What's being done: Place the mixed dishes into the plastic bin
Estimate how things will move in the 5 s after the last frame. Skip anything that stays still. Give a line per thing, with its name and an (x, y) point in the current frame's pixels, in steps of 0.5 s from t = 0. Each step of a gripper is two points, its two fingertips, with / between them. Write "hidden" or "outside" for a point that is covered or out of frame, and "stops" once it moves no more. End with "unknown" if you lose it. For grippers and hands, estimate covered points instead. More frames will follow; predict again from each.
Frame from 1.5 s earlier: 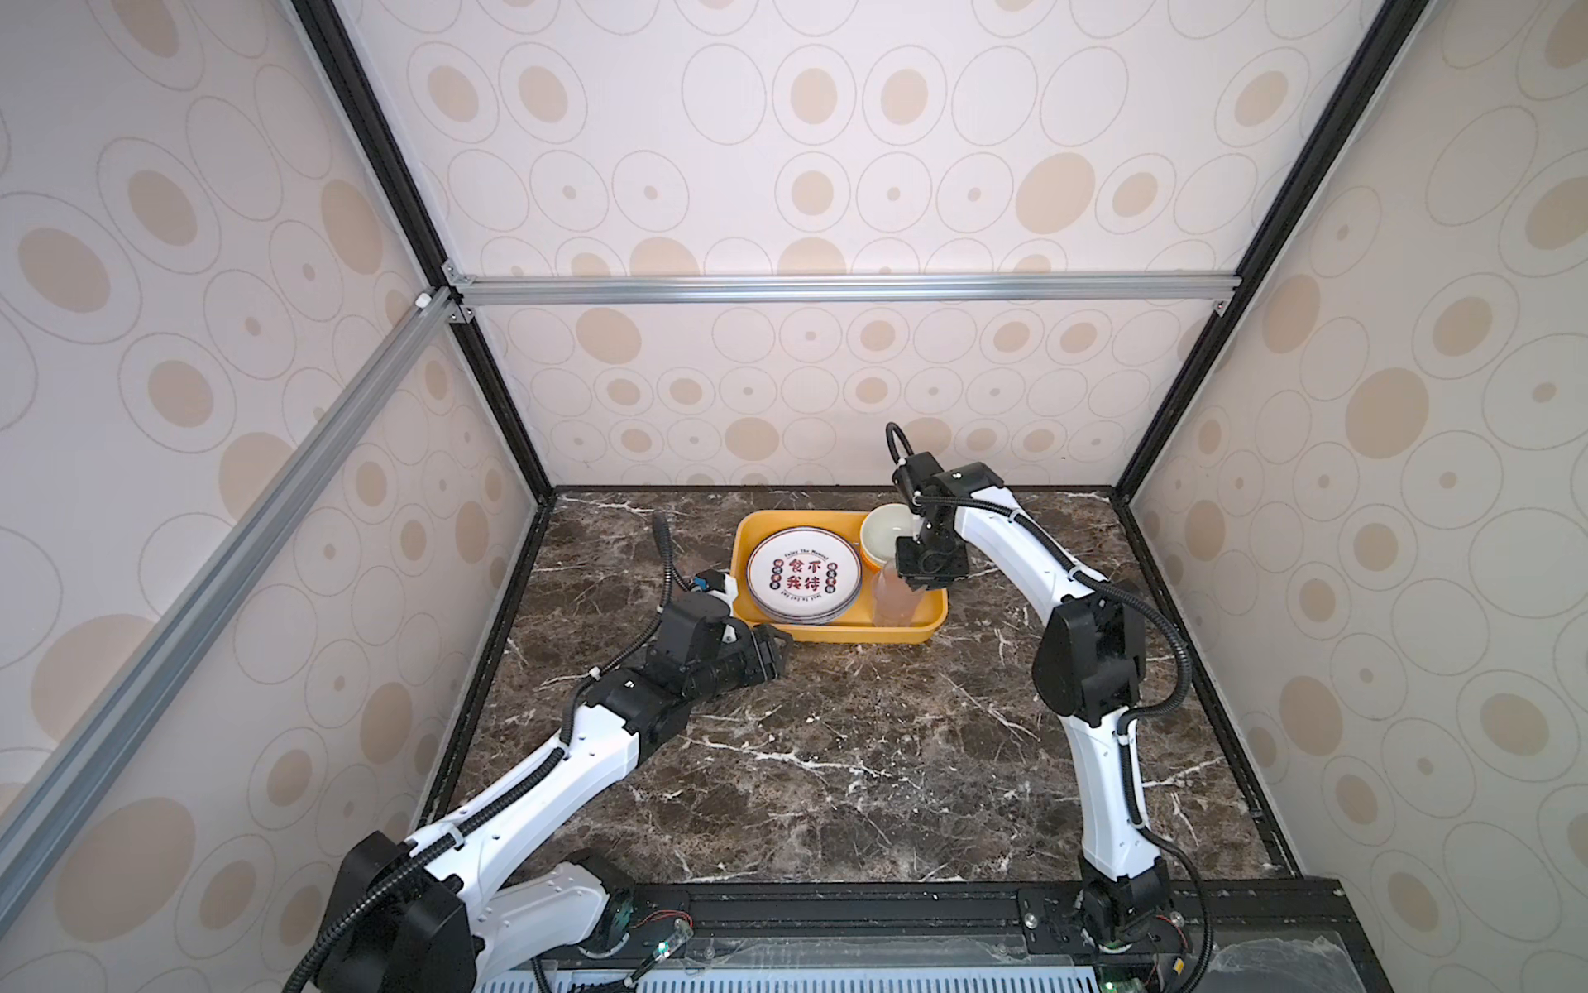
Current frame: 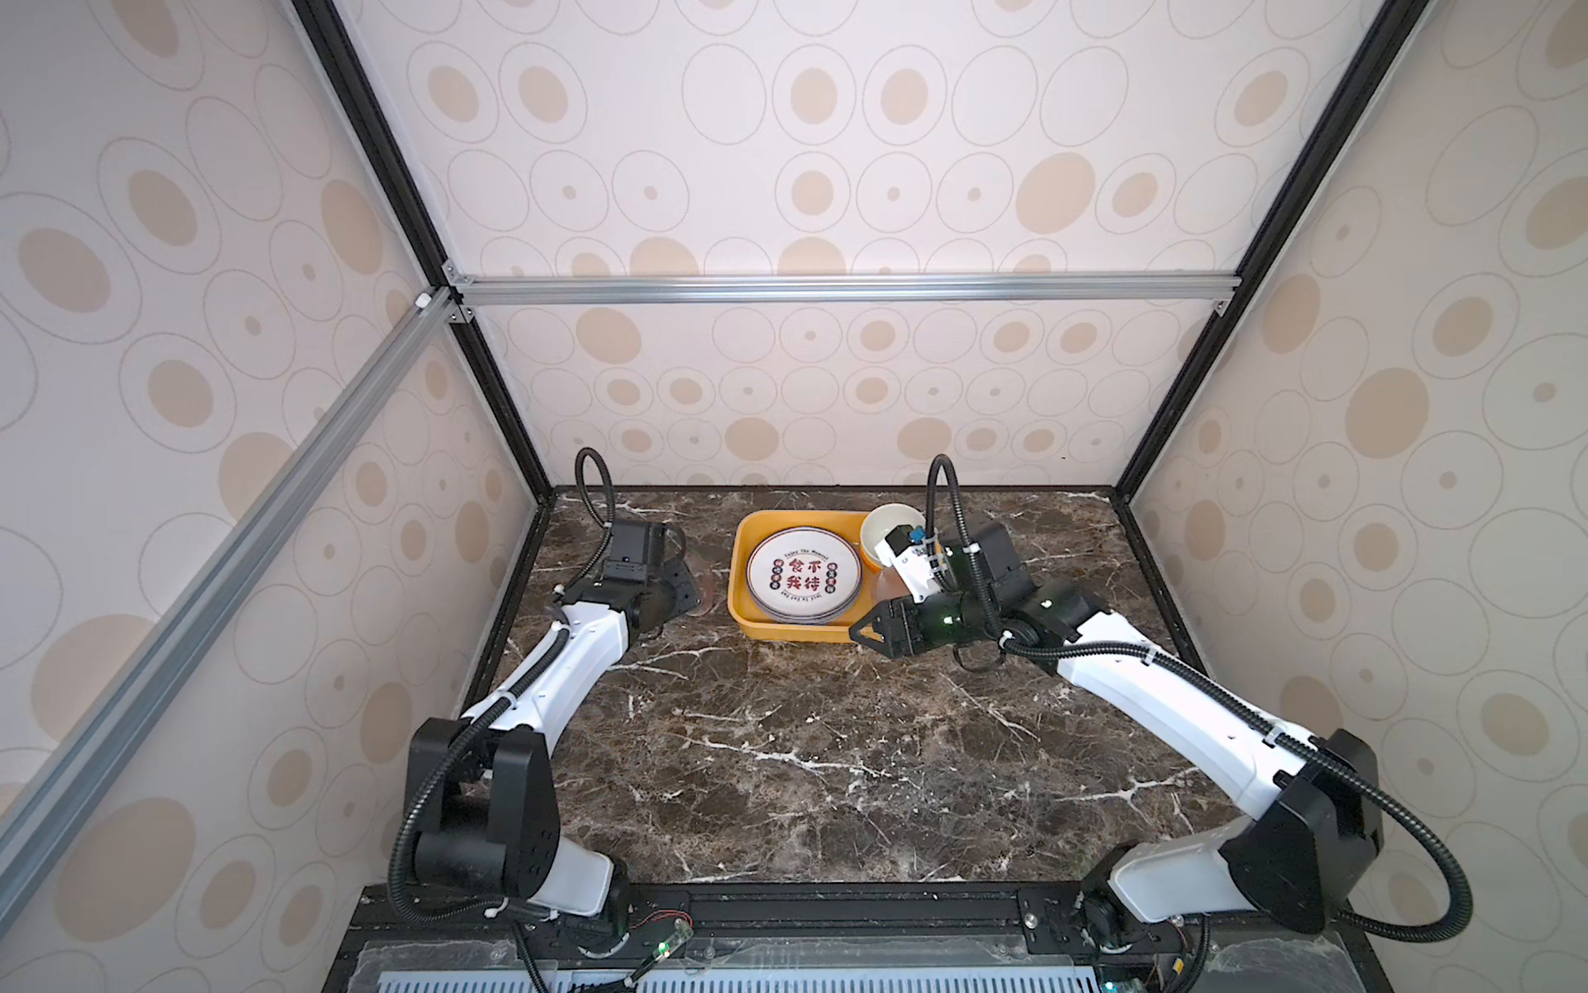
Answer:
translucent pink cup: (697, 593) (697, 593) (697, 593) (697, 593) (703, 585) (758, 601) (811, 607) (846, 611) stops
robot's left gripper: (661, 602)/(692, 586) (655, 596)/(681, 583) (664, 592)/(679, 584) (672, 589)/(674, 588) (674, 582)/(676, 582) (728, 597)/(729, 597) (786, 601)/(788, 601) (822, 611)/(824, 611) (828, 608)/(830, 608) (829, 604)/(833, 604) (833, 584)/(846, 583)
robot's right gripper: (848, 632)/(869, 625) (853, 657)/(872, 650) (854, 654)/(873, 648) (854, 656)/(873, 651) (862, 645)/(885, 642) (870, 617)/(898, 618) (871, 599)/(900, 601) (859, 598)/(887, 600) (852, 594)/(875, 596) (860, 596)/(871, 597) (871, 596)/(873, 597)

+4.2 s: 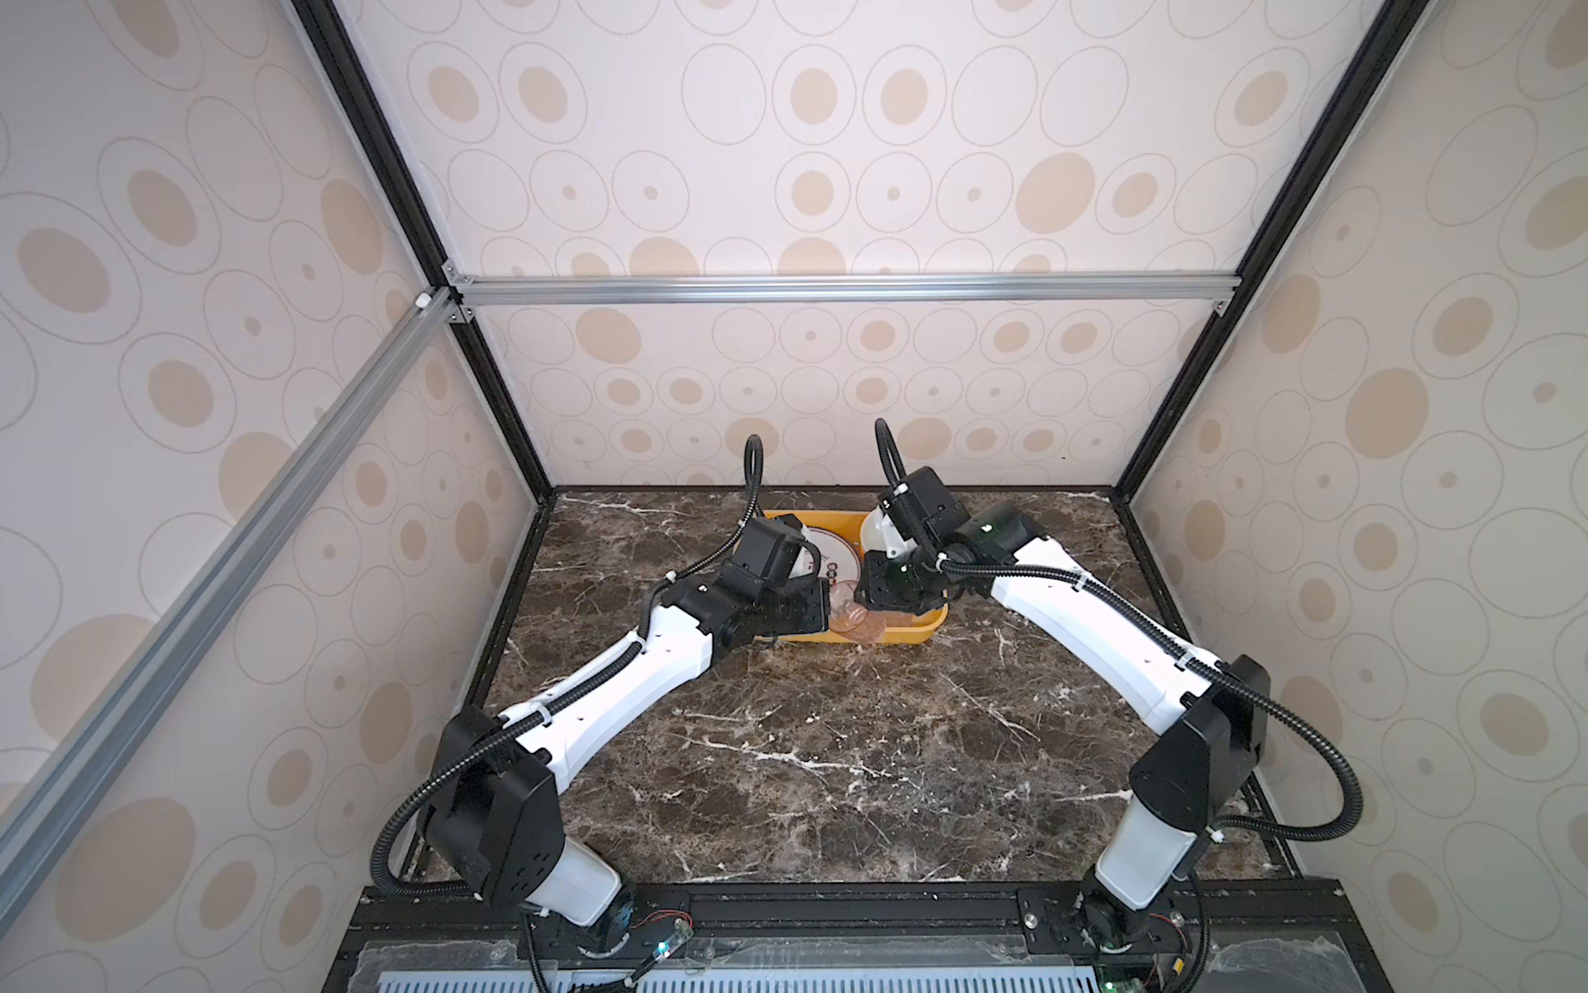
translucent pink cup: (854, 613) (850, 607) (855, 598) (884, 577) (917, 556) (916, 554) (911, 561) stops
robot's left gripper: (828, 608)/(830, 608) (832, 595)/(837, 594) (829, 584)/(849, 582) (806, 583)/(836, 579) (795, 599)/(828, 593) (794, 602)/(826, 596) (793, 604)/(825, 598) (789, 610)/(821, 604) (770, 608)/(818, 596) (666, 585)/(729, 566) (574, 649)/(640, 630)
robot's right gripper: (852, 594)/(871, 596) (867, 597)/(873, 597) (874, 595)/(875, 595) (915, 570)/(916, 571) (950, 553)/(950, 553) (942, 555)/(943, 555) (936, 560)/(937, 560) (928, 566)/(935, 568) (929, 553)/(953, 560) (974, 563)/(1037, 580) (1052, 633)/(1121, 654)

